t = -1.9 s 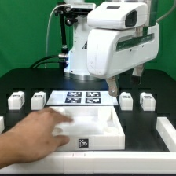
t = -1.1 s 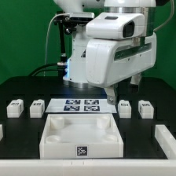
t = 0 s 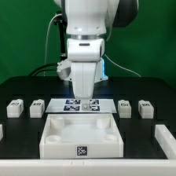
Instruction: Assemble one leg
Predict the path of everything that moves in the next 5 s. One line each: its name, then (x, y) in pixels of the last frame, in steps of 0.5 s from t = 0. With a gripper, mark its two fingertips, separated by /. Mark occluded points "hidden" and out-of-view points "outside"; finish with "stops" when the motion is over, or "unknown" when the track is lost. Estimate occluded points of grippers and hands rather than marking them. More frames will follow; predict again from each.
white square tabletop: (82, 136) (82, 136) (82, 136) (92, 139) (102, 141) (113, 144) (125, 145) (128, 145) stops
gripper: (86, 108)/(88, 98) (82, 126)/(82, 116) (82, 125)/(82, 118) (82, 122)/(82, 121) (82, 122)/(82, 121) (113, 128)/(112, 127) (122, 129)/(122, 128) (122, 132)/(120, 126) (123, 135)/(119, 123) (123, 135)/(119, 123) (128, 109)/(132, 100)

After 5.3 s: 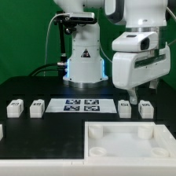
white table leg with tags: (146, 109) (146, 109) (146, 109) (146, 109) (146, 109) (146, 109) (146, 109) (147, 109) (147, 109) (141, 92) (140, 81)
gripper: (137, 102)/(150, 95) (136, 102)/(160, 98) (141, 102)/(167, 99) (140, 102)/(165, 101) (136, 101)/(161, 101) (140, 105)/(163, 105) (137, 109)/(160, 109) (142, 109)/(156, 109) (144, 109)/(154, 109) (138, 95)/(149, 95) (134, 71)/(147, 71)

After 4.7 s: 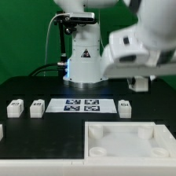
white table leg with tags: (138, 83) (141, 79) (144, 66) (142, 71) (150, 86) (161, 115) (163, 124) (163, 132) (162, 136) (161, 135) (160, 135)
gripper: (134, 81)/(146, 80) (136, 73)/(148, 72) (136, 57)/(152, 55) (134, 59)/(150, 58) (140, 71)/(157, 70) (152, 104)/(168, 102) (157, 117)/(173, 115) (154, 120)/(170, 118) (153, 126)/(169, 124) (149, 126)/(172, 123) (143, 127)/outside

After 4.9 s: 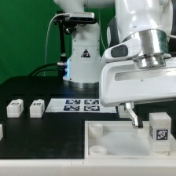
gripper: (143, 127)/outside (143, 126)/outside (140, 121)/(174, 117) (141, 123)/outside (150, 125)/(172, 122) (153, 125)/(170, 126) (154, 120)/(165, 125) (157, 121)/(161, 127) (157, 119)/outside (147, 123)/outside (146, 127)/outside

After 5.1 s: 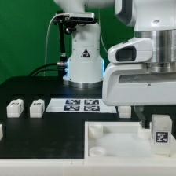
gripper: (150, 127)/(174, 127) (151, 126)/(167, 128) (158, 123)/(165, 128) (151, 124)/(174, 133) (144, 128)/outside (145, 129)/outside (153, 127)/(171, 129) (157, 126)/(166, 131) (156, 124)/(170, 133) (147, 127)/outside (145, 128)/outside

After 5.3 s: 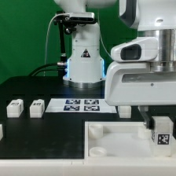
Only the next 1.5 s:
gripper: (150, 128)/outside (154, 124)/(169, 129) (159, 124)/(163, 130) (162, 124)/(161, 129)

